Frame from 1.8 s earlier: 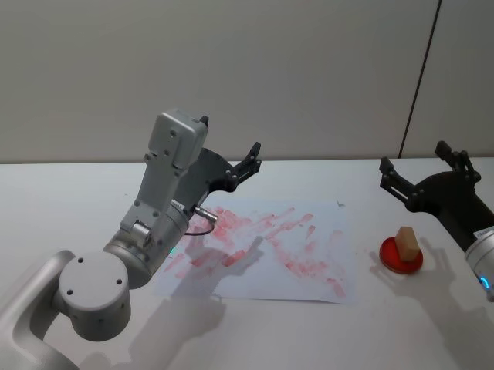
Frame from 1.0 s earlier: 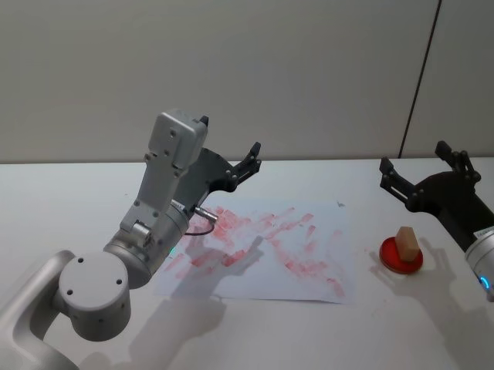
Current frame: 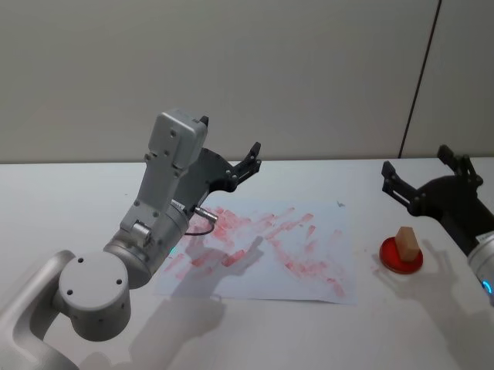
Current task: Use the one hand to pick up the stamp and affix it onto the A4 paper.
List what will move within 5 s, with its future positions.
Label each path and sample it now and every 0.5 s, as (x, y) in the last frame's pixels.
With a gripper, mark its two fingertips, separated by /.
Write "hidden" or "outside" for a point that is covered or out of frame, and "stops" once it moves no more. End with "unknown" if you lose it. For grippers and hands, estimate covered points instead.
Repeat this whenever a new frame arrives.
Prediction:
wooden block stamp: (407, 244) (407, 244) (407, 244) (407, 244) (407, 244) (404, 239) (396, 227) (389, 216) (341, 216) (307, 248) (296, 265)
robot's right gripper: (386, 170)/(438, 154) (408, 214)/(460, 198) (412, 236)/(464, 220) (400, 241)/(449, 226) (391, 244)/(437, 229) (395, 241)/(423, 232) (402, 239)/(414, 235) (381, 209)/(392, 204) (331, 204)/(341, 198) (294, 254)/(302, 245) (288, 284)/(295, 276)

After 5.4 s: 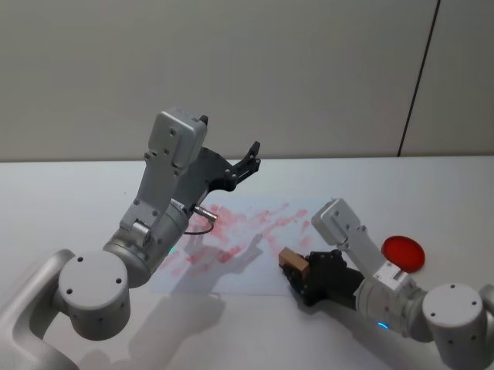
wooden block stamp: (295, 265) (316, 224) (336, 182) (368, 198) (396, 224) (398, 239) (394, 244) stops
robot's right gripper: (287, 275)/(295, 266) (287, 209)/(296, 202) (321, 176)/(331, 170) (364, 211)/(375, 205) (388, 231)/(399, 226) (388, 245)/(398, 240) (381, 248)/(397, 240) (371, 254)/(405, 235) (368, 256)/(408, 234) (368, 256)/(408, 234) (366, 241)/(408, 220)

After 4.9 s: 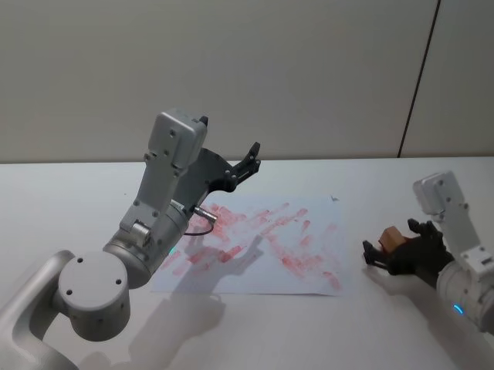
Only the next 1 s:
robot's right gripper: (366, 248)/(408, 226) (369, 206)/(415, 187) (382, 168)/(434, 152)

